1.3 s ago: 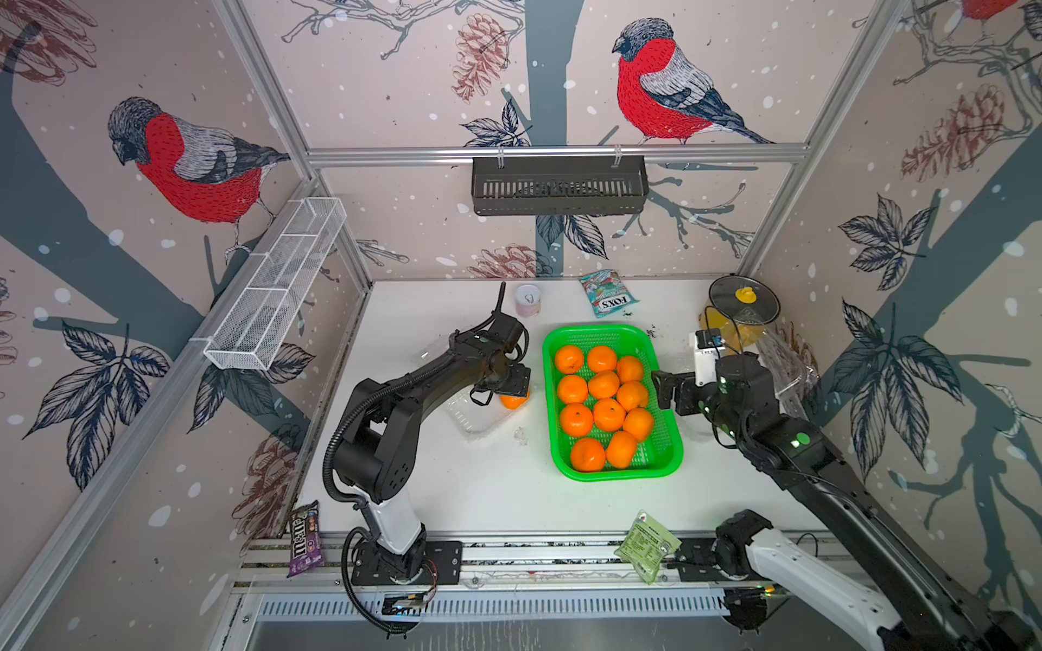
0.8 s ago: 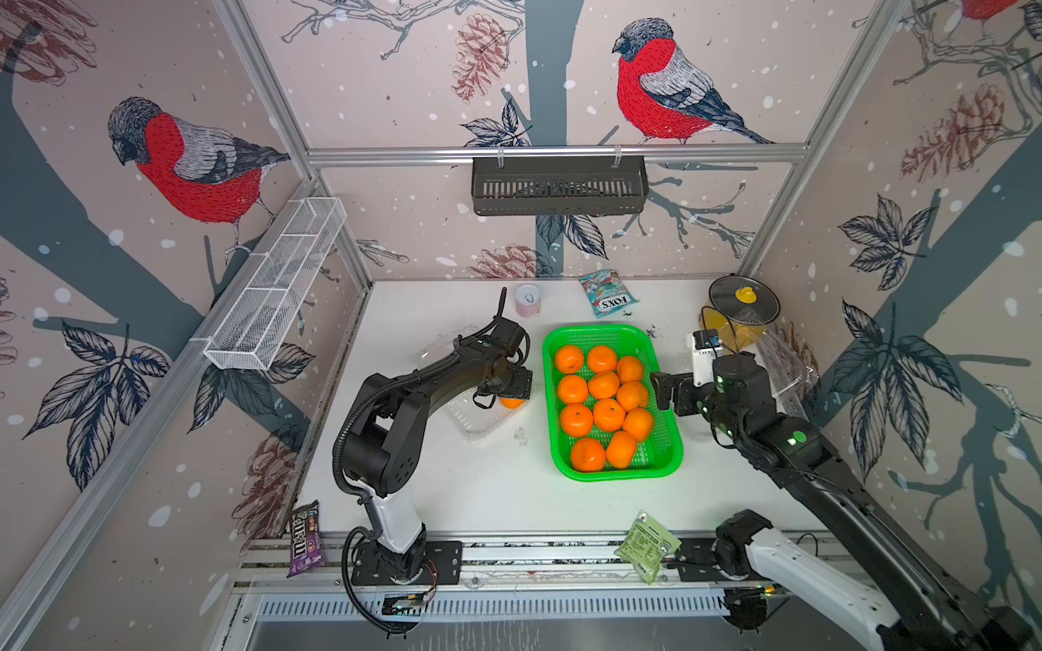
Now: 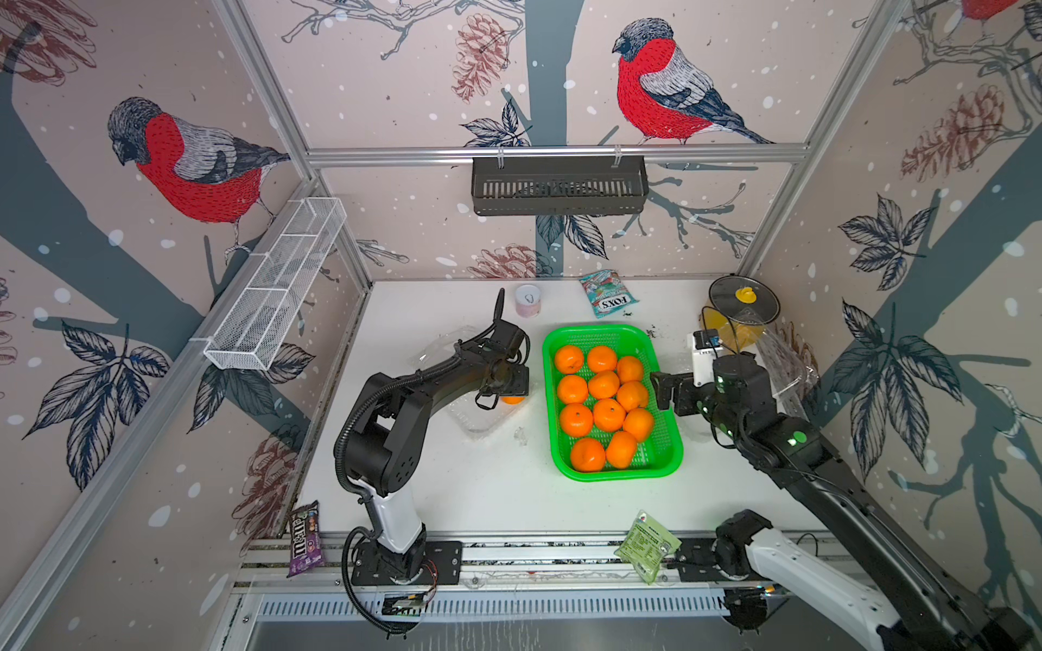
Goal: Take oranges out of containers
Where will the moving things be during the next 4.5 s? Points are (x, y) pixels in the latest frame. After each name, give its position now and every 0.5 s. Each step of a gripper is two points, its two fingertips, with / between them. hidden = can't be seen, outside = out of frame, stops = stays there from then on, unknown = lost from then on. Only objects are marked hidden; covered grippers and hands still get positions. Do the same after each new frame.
orange: (513, 391) (510, 368) (607, 391) hidden hidden (645, 452) stops
clear plastic clamshell container: (467, 384) (464, 369) (462, 365) (462, 365) (462, 365) (462, 365) (462, 365) (462, 365) (469, 365) (475, 365)
robot's left gripper: (500, 388)/(524, 388) (495, 365)/(520, 365) (593, 388)/(618, 402) (641, 426)/(665, 444) (641, 438)/(665, 456) (613, 402)/(653, 428) (437, 374)/(484, 370) (394, 395)/(439, 383) (390, 391)/(433, 381) (409, 376)/(449, 374)
robot's right gripper: (653, 375)/(697, 369) (655, 369)/(700, 364) (679, 356)/(727, 359) (698, 356)/(749, 363) (694, 361)/(744, 367) (682, 368)/(730, 371) (686, 374)/(732, 381) (693, 387)/(740, 395) (680, 371)/(725, 374) (693, 356)/(737, 364)

